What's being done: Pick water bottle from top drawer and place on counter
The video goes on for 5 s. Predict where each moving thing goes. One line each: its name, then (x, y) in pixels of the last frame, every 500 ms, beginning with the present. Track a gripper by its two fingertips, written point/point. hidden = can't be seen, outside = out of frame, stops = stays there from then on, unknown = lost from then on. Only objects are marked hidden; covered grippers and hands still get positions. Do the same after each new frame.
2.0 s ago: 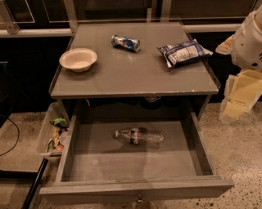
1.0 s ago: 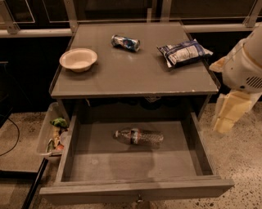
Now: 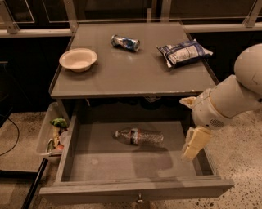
clear plastic water bottle: (140, 137) (140, 137) (140, 137) (140, 137) (140, 137) (140, 137) (140, 137) (140, 137) (139, 138) (140, 141) (142, 145)
gripper with yellow fingers: (180, 101)/(185, 159) (177, 104)/(181, 160) (168, 112)/(167, 167) (157, 118)/(155, 168) (150, 118)/(148, 166) (145, 117)/(142, 162) (144, 117)/(140, 161) (140, 123)/(137, 154) (138, 129)/(136, 146) (139, 132)/(137, 149) (140, 135)/(138, 151)

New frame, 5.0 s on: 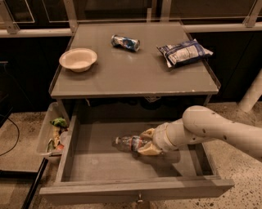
clear plastic water bottle: (142, 145) (144, 141) (150, 124) (159, 103) (163, 92) (161, 84) (152, 79) (144, 65) (140, 61) stops
gripper with yellow fingers: (140, 135)/(138, 151) (142, 131)/(141, 148) (147, 114)/(147, 131) (157, 93)/(156, 110) (160, 81)/(159, 99) (159, 74)/(157, 92) (150, 68)/(149, 86) (142, 55)/(141, 72) (138, 51)/(137, 67) (138, 51)/(135, 66) (138, 51)/(135, 66)

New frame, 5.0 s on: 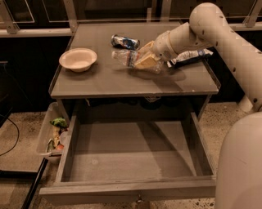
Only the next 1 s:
gripper with yellow fingers: (138, 51)/(135, 66) (137, 52)/(134, 67) (136, 54)/(134, 72)

